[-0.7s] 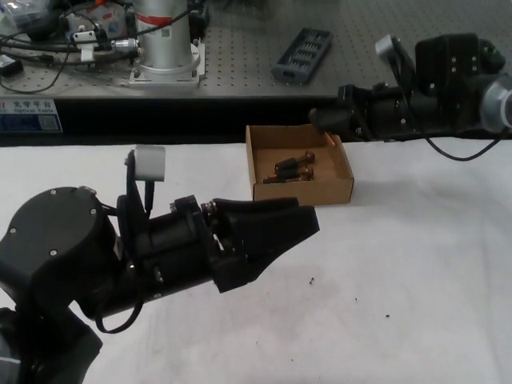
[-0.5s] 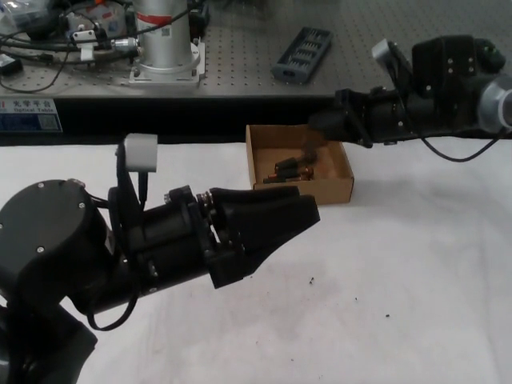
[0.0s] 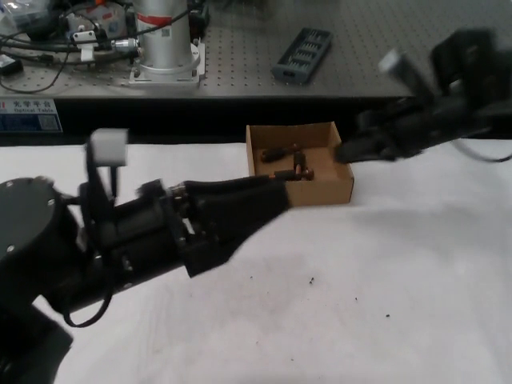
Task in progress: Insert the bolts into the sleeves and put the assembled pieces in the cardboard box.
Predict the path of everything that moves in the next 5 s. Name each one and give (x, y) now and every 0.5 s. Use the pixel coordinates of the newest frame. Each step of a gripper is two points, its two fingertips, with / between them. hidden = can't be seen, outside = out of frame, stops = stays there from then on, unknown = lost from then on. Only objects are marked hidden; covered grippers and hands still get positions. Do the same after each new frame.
robot's left gripper: (276, 188)/(287, 198) (204, 193)/(221, 195) (223, 214)/(240, 219) (170, 276)/(183, 281) (154, 292)/(168, 296) stops
robot's right gripper: (336, 154)/(340, 156) (408, 139)/(411, 138) (460, 193)/(465, 191) (466, 254)/(470, 252) stops

